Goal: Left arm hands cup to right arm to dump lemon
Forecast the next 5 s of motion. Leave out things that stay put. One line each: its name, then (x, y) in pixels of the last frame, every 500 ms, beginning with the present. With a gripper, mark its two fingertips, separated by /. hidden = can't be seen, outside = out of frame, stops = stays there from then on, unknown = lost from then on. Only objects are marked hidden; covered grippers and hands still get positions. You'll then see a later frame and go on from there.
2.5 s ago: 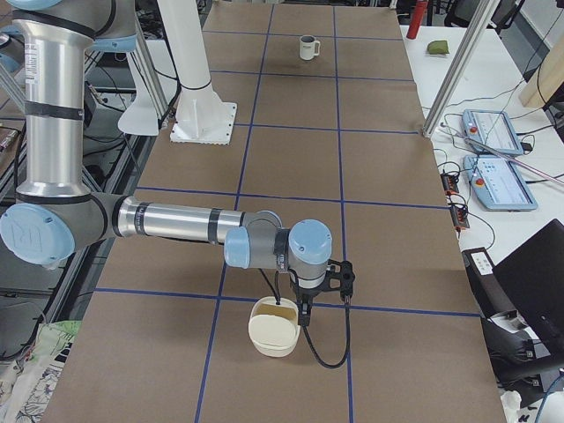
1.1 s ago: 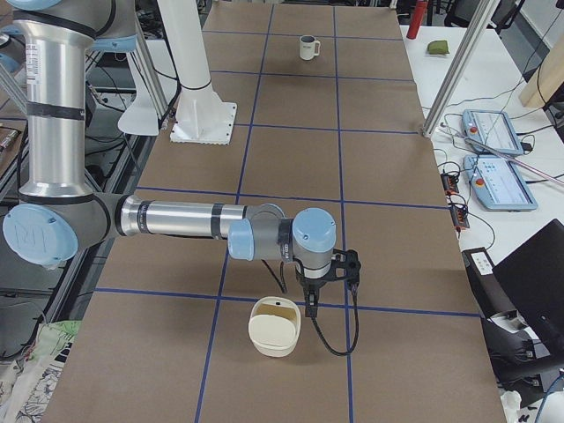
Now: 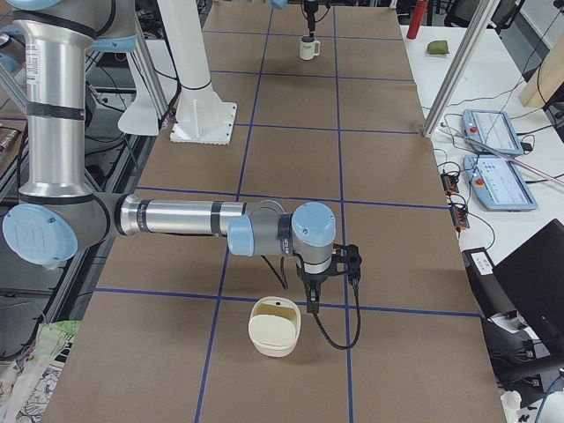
white mug: (308, 48) (313, 46) (317, 44) (321, 42) (334, 38) (341, 41) (348, 51) (355, 63) (360, 76) (358, 89) (351, 96)
robot's left gripper: (310, 31)/(311, 40) (307, 37)/(308, 45) (307, 43)/(307, 44) (316, 37)/(316, 38) (332, 31)/(332, 32) (337, 33)/(337, 33) (341, 47)/(342, 47) (350, 58)/(350, 59) (355, 69)/(355, 70) (353, 83)/(354, 83) (346, 89)/(347, 89)
robot's right gripper: (313, 275)/(313, 307) (314, 271)/(315, 303) (315, 268)/(316, 300) (329, 243)/(329, 273) (345, 184)/(348, 210) (351, 137)/(358, 158) (346, 114)/(356, 133) (337, 105)/(349, 121) (325, 104)/(336, 117) (320, 101)/(329, 112) (320, 103)/(331, 114)

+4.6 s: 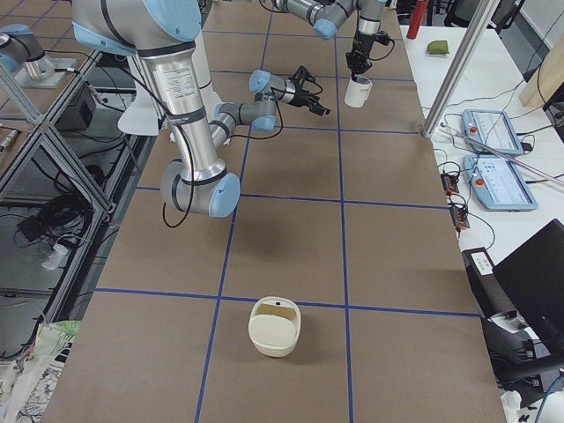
white mug: (358, 92) (349, 98) (341, 102) (337, 101) (335, 101) (331, 102) (329, 102) (328, 102) (332, 106) (333, 120) (322, 150)
robot's left gripper: (352, 84)/(353, 85) (343, 91)/(344, 91) (335, 94)/(336, 95) (332, 94)/(332, 94) (331, 93)/(331, 93) (326, 93)/(326, 94) (322, 94)/(323, 95) (319, 90)/(325, 95) (329, 75)/(342, 84) (342, 73)/(353, 82) (344, 73)/(353, 82)
robot's right gripper: (320, 101)/(329, 112) (321, 103)/(331, 113) (322, 103)/(332, 113) (323, 103)/(333, 113) (324, 104)/(334, 114) (324, 104)/(334, 114) (324, 103)/(334, 113) (325, 102)/(334, 112) (327, 102)/(335, 112) (340, 120)/(348, 131) (337, 152)/(344, 165)

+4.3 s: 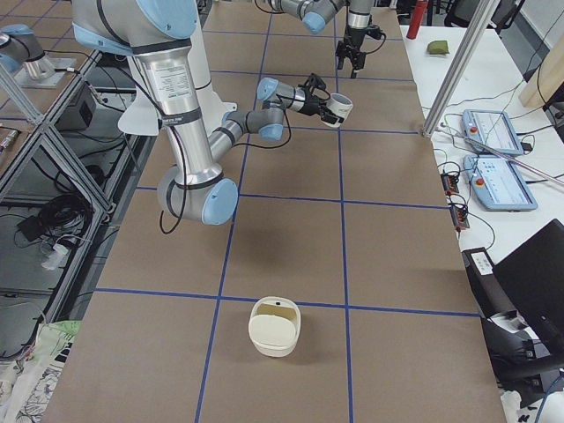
white mug: (337, 110) (326, 140) (315, 170) (303, 200) (290, 230) (277, 259) (276, 266) (276, 270) (278, 271) stops
lemon slice: hidden hidden hidden hidden hidden (271, 260) hidden hidden hidden (285, 307) hidden
robot's left gripper: (340, 73)/(352, 81) (344, 73)/(354, 82) (343, 71)/(352, 81) (341, 70)/(350, 79) (341, 69)/(350, 78) (342, 68)/(352, 77) (344, 67)/(353, 76) (345, 65)/(354, 74) (346, 64)/(355, 72) stops
robot's right gripper: (336, 111)/(344, 122) (341, 142)/(349, 154) (321, 171)/(329, 186) (299, 204)/(306, 224) (281, 242)/(288, 267) (276, 247)/(280, 275) (277, 246)/(277, 273) (281, 250)/(277, 272) (284, 256)/(276, 272) (291, 262)/(281, 271) (294, 268)/(283, 270)

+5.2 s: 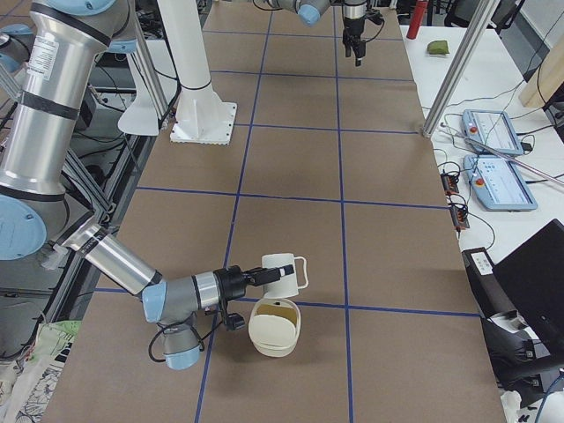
white mug: (281, 275) (279, 273) (277, 270) (279, 268) (282, 263) (284, 256) (287, 248) (310, 216) (340, 179) (374, 151) (374, 131)
robot's right gripper: (294, 268)/(283, 268) (292, 268)/(281, 263) (289, 266)/(278, 260) (291, 259)/(282, 260) (290, 252)/(285, 265) (283, 244)/(283, 267) (285, 230)/(288, 257) (310, 197)/(314, 226) (341, 164)/(346, 192) (369, 147)/(378, 169) (379, 137)/(389, 150)

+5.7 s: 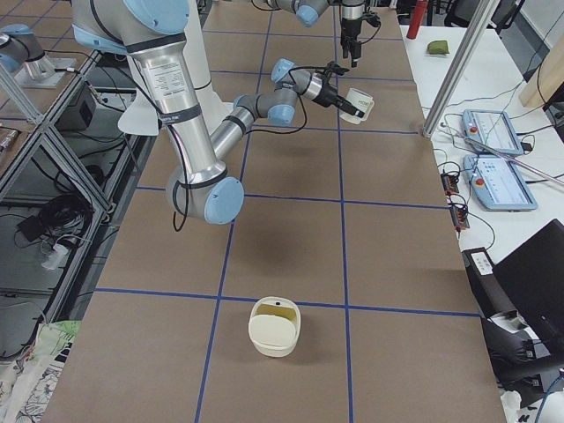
white mug: (357, 106) (351, 99) (345, 92) (342, 90) (339, 88) (339, 87) (338, 87) (339, 87) (342, 86) (358, 75) (374, 65)
robot's left gripper: (345, 62)/(353, 70) (338, 60)/(347, 66) (331, 63)/(342, 65) (332, 69)/(343, 70) (335, 71)/(347, 73) (335, 77)/(345, 79) (334, 80)/(342, 82) (335, 83)/(338, 84) (336, 83)/(337, 84) (337, 82)/(338, 83) (357, 71)/(358, 71)
robot's right gripper: (353, 107)/(361, 113) (345, 98)/(353, 103) (343, 94)/(350, 99) (342, 94)/(349, 99) (339, 92)/(346, 96) stops

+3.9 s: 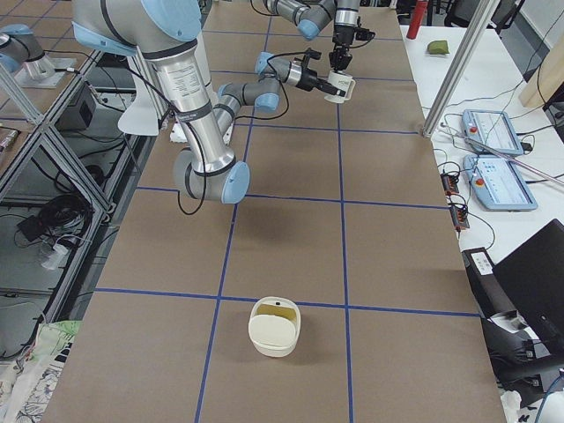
white mug: (339, 87) (355, 77) (371, 67) (387, 56) (394, 45) (381, 38) (360, 37) (338, 38) (319, 40) (311, 46) (310, 46)
robot's left gripper: (335, 83)/(337, 84) (337, 83)/(337, 83) (353, 73)/(353, 73) (380, 56)/(380, 56) (392, 42)/(392, 43) (381, 32)/(381, 32) (349, 31)/(350, 32) (327, 30)/(327, 31) (317, 36)/(317, 37) (311, 41)/(311, 42) (308, 38)/(309, 43)
robot's right gripper: (339, 91)/(345, 95) (337, 91)/(345, 96) (337, 92)/(345, 96) (340, 89)/(348, 95) (364, 95)/(375, 106) (376, 116)/(386, 134) (368, 147)/(378, 167) (345, 172)/(354, 194) (327, 187)/(335, 211) (320, 197)/(327, 222) (318, 202)/(323, 227)

